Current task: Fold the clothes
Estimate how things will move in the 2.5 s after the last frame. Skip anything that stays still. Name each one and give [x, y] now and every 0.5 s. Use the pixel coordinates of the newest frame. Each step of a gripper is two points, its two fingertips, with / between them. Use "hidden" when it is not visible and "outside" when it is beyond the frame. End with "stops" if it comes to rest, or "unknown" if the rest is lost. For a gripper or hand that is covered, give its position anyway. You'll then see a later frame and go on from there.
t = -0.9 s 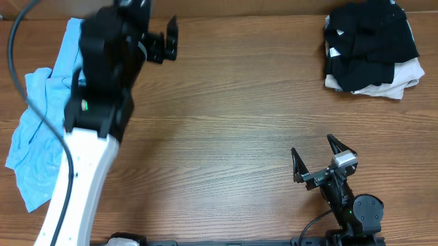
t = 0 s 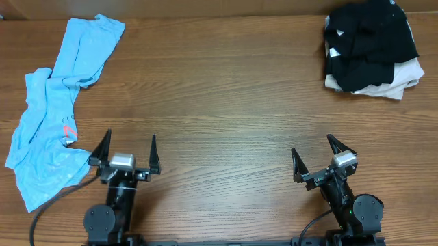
robot's left gripper: [112, 131]/[153, 135] [118, 143]/[155, 145] stops

